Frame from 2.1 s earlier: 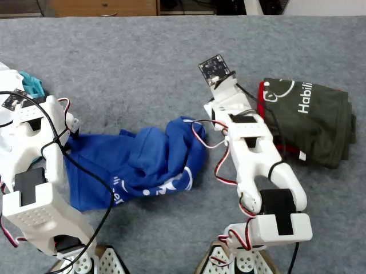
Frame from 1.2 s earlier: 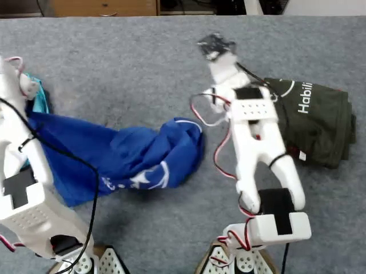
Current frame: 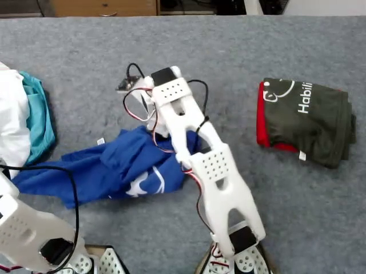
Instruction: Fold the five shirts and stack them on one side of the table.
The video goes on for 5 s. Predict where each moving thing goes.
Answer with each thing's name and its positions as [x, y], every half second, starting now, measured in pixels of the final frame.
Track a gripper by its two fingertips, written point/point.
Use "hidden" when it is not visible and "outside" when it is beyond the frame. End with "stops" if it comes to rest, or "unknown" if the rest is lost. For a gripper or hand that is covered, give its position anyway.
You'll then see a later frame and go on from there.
blue t-shirt: [112, 167] [117, 178] [116, 180] stops
right gripper: [164, 142]/[168, 139] [193, 170]/[197, 167] [196, 172]/[206, 163] [145, 135]/[156, 123] [120, 144]/[129, 131] [128, 148]/[137, 137] [132, 148]/[139, 138] [128, 144]/[137, 132] [131, 143]/[140, 131] [129, 148]/[138, 136] [125, 151]/[133, 140]

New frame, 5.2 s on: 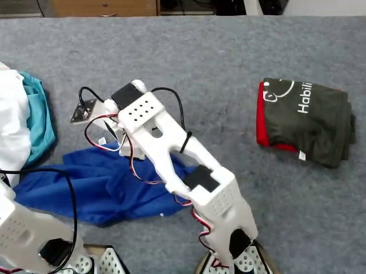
right gripper: [123, 152]/[132, 141] [124, 153]/[133, 142] [125, 153]/[133, 142] [128, 155]/[136, 143] [128, 153]/[137, 142] [129, 150]/[137, 139] [129, 147]/[137, 135] [129, 149]/[137, 138] [129, 152]/[137, 141] [129, 154]/[137, 143] [129, 154]/[137, 144]

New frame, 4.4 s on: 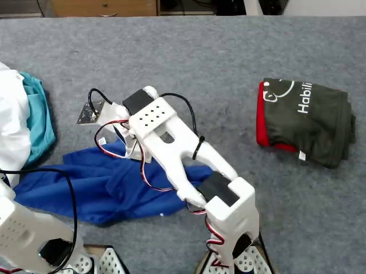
blue t-shirt: [117, 182] [117, 182] [117, 182] [117, 180] [117, 177] [117, 173] stops
right gripper: [129, 154]/[137, 143] [129, 154]/[137, 144] [130, 152]/[135, 147] [131, 146]/[135, 142] [130, 137]/[136, 130] [130, 127]/[137, 119] [133, 132]/[142, 123] [128, 141]/[138, 130] [128, 142]/[137, 131] [132, 139]/[141, 128] [127, 139]/[136, 129]

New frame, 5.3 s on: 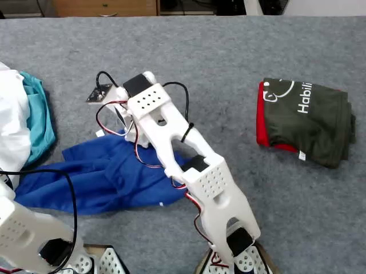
blue t-shirt: [117, 172] [117, 172] [117, 172] [117, 172] [117, 172] [122, 166] [136, 155] [144, 148] stops
left gripper: [13, 192]/[16, 189] [13, 192]/[16, 189] [13, 192]/[16, 189] [13, 192]/[16, 189] [13, 192]/[16, 189] [15, 180]/[17, 177] [38, 139]/[42, 136] [60, 118]/[63, 116] [60, 118]/[64, 115] [58, 118]/[62, 116] [56, 120]/[60, 117]
right gripper: [130, 143]/[140, 132] [128, 138]/[137, 127] [127, 137]/[134, 130] [127, 137]/[131, 133] [123, 133]/[127, 130] [133, 117]/[136, 114] [170, 97]/[173, 95] [195, 86]/[199, 84] [187, 91]/[196, 87] [180, 95]/[191, 90] [180, 95]/[187, 91]

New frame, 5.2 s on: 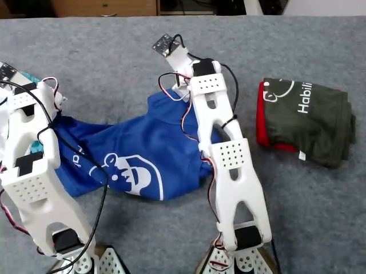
blue t-shirt: [144, 147] [143, 145] [143, 140] [142, 124] [158, 102] [188, 111] [197, 151] [197, 150] [197, 150] [173, 121] [157, 104]
left gripper: [55, 120]/[59, 118] [55, 120]/[59, 118] [54, 118]/[57, 116] [45, 104]/[49, 102] [24, 79]/[28, 77] [0, 90]/[3, 87] [0, 144]/[3, 141] [1, 141]/[5, 138] [2, 138]/[8, 136] [22, 85]/[28, 83] [33, 47]/[39, 45]
right gripper: [181, 94]/[185, 92] [180, 84]/[184, 81] [180, 69]/[185, 67] [183, 38]/[189, 35] [243, 20]/[253, 16] [344, 39]/[353, 32] [363, 53]/[365, 48] [359, 30]/[365, 26] [355, 6]/[365, 4] [260, 1]/[268, 0] [208, 2]/[214, 0]

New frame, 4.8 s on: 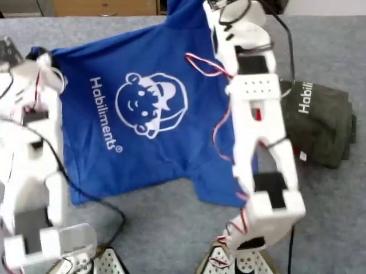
blue t-shirt: [158, 105] [156, 102] [159, 124] [165, 138] [163, 142] stops
left gripper: [32, 52]/[38, 50] [35, 39]/[40, 37] [54, 89]/[58, 87] [74, 123]/[78, 121] [75, 150]/[79, 147] [74, 154]/[78, 152] [73, 161]/[82, 156] [72, 168]/[86, 160] [64, 172]/[83, 160] [63, 158]/[82, 146] [62, 147]/[81, 135]
right gripper: [209, 1]/[216, 0] [206, 2]/[213, 0] [218, 36]/[223, 33] [222, 73]/[228, 70] [233, 129]/[237, 126] [233, 168]/[237, 165] [231, 174]/[238, 168] [229, 180]/[239, 171] [228, 183]/[241, 171] [215, 180]/[229, 169] [205, 178]/[218, 167]

